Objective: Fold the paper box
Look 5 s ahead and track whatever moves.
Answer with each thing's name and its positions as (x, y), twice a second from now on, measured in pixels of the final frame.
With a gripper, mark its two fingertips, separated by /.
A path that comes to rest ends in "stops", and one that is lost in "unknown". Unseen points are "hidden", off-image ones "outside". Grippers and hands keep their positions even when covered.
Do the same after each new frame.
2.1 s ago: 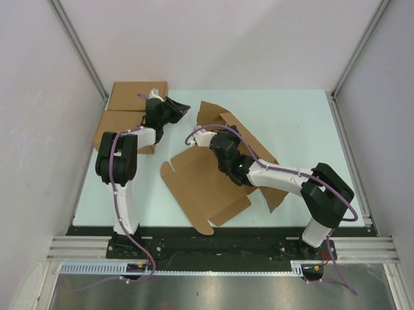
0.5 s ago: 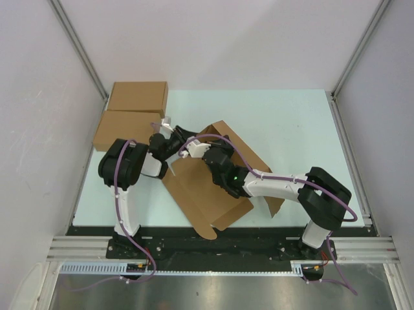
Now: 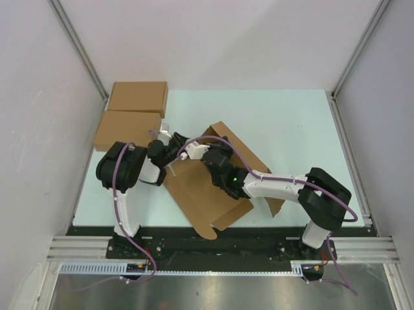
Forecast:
robot's left gripper: (203, 143)/(204, 141) (207, 146)/(208, 144) (207, 146)/(208, 144) (208, 146)/(209, 144) (208, 147)/(209, 145) (212, 149)/(215, 148) stops
robot's right gripper: (224, 137)/(224, 137) (223, 141)/(224, 138) (218, 146)/(224, 137) (219, 145)/(226, 136) (221, 142)/(223, 140) (221, 142)/(224, 139) (220, 143)/(224, 139) (221, 143)/(226, 137) (222, 143)/(225, 139) (227, 141)/(231, 137) (229, 138)/(229, 138)

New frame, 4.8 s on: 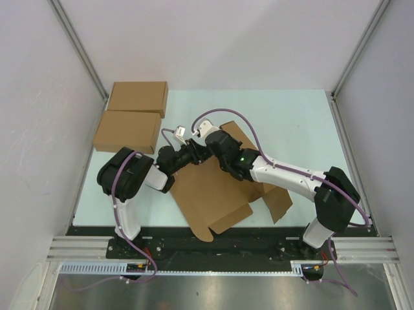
robot's left gripper: (214, 150)/(217, 149) (209, 148)/(214, 148) (202, 135)/(213, 140) (176, 132)/(184, 129) (163, 108)/(179, 104) (145, 112)/(163, 103) (133, 113)/(149, 103) (173, 121)/(186, 120) (181, 141)/(195, 142) (173, 127)/(185, 124) (191, 138)/(202, 137)
robot's right gripper: (230, 138)/(230, 138) (229, 139)/(229, 139) (227, 140)/(227, 140) (226, 141)/(226, 141) (224, 142)/(224, 142) (224, 142)/(224, 142) (224, 142)/(224, 142) (224, 142)/(224, 142) stops

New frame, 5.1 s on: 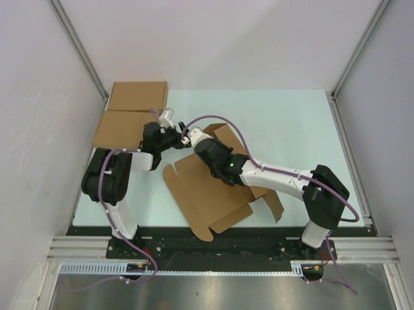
flat brown cardboard box blank: (220, 178) (220, 179) (222, 178) (232, 175) (237, 173) (237, 173) (237, 173) (237, 172) (240, 166) (237, 162) (228, 172)
robot's left gripper: (192, 137)/(202, 137) (201, 141)/(210, 143) (207, 146)/(217, 149) (207, 142)/(218, 144) (206, 140)/(217, 141) (189, 133)/(202, 132) (181, 144)/(195, 141) (181, 152)/(195, 148) (189, 154)/(200, 149) (202, 160)/(211, 155) (180, 140)/(194, 135)
robot's right gripper: (221, 144)/(221, 144) (221, 144)/(221, 144) (220, 144)/(220, 144) (217, 154)/(217, 154) (219, 156)/(222, 152) (275, 116)/(287, 117) (273, 136)/(285, 137) (280, 142)/(286, 143) (272, 130)/(272, 130) (258, 114)/(258, 114) (248, 126)/(248, 126)

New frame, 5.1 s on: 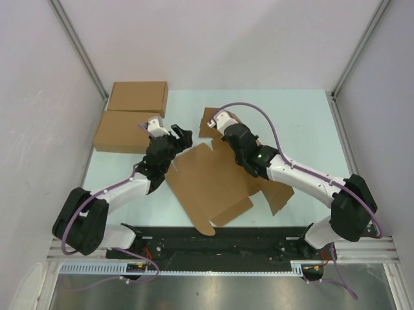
flat brown cardboard box blank: (226, 173) (219, 185) (217, 192) (216, 198) (217, 199) (223, 195) (228, 193) stops
robot's left gripper: (175, 136)/(189, 131) (170, 135)/(183, 128) (178, 135)/(188, 128) (192, 134)/(198, 129) (199, 139)/(204, 135) (208, 143)/(211, 139) (211, 144)/(214, 141) stops
robot's right gripper: (245, 130)/(245, 130) (235, 144)/(235, 144) (229, 157)/(229, 157) (220, 168)/(221, 166) (216, 172)/(221, 164) (222, 149)/(235, 139) (279, 111)/(294, 113) (280, 130)/(297, 138) (275, 144)/(291, 152) (262, 128)/(276, 131) (252, 134)/(262, 135)

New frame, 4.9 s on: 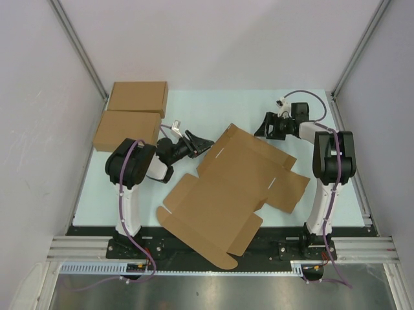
flat brown cardboard box blank: (230, 193) (230, 193) (228, 194) (224, 188) (232, 174) (237, 171) (239, 171) (245, 167) (237, 162) (231, 162) (230, 163)
robot's left gripper: (210, 145)/(213, 142) (210, 146)/(213, 142) (210, 146)/(213, 143) (210, 147)/(213, 143) (199, 135)/(202, 131) (201, 127)/(208, 126) (216, 146)/(220, 147) (226, 161)/(228, 162) (219, 151)/(223, 152) (204, 119)/(209, 119) (205, 128)/(211, 127)
robot's right gripper: (255, 134)/(266, 136) (247, 137)/(255, 138) (246, 142)/(249, 142) (243, 135)/(243, 135) (252, 122)/(252, 122) (257, 124)/(257, 124) (263, 124)/(263, 124) (272, 121)/(272, 121) (275, 126)/(275, 126) (275, 135)/(275, 135) (275, 137)/(275, 137)

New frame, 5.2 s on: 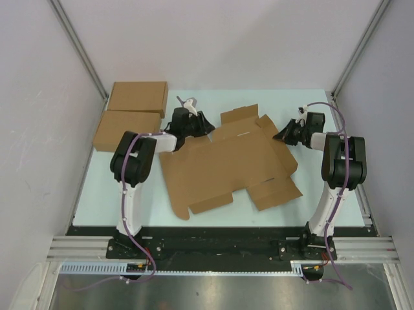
flat brown cardboard box blank: (230, 163) (230, 162) (226, 163) (226, 180) (227, 181) (228, 184) (228, 187) (227, 190) (226, 193) (226, 195) (225, 196)
robot's left gripper: (209, 129)/(214, 128) (220, 139)/(224, 139) (210, 122)/(215, 123) (183, 110)/(191, 109) (197, 122)/(204, 120) (215, 130)/(218, 129) (218, 142)/(221, 142) (215, 142)/(219, 143) (215, 149)/(219, 150) (211, 149)/(216, 149) (210, 148)/(214, 148)
robot's right gripper: (275, 137)/(275, 137) (274, 132)/(274, 132) (260, 122)/(260, 122) (252, 135)/(252, 135) (253, 138)/(253, 138) (251, 138)/(251, 138) (249, 139)/(249, 139) (247, 141)/(247, 141) (246, 143)/(246, 143) (243, 144)/(243, 144) (240, 145)/(240, 145)

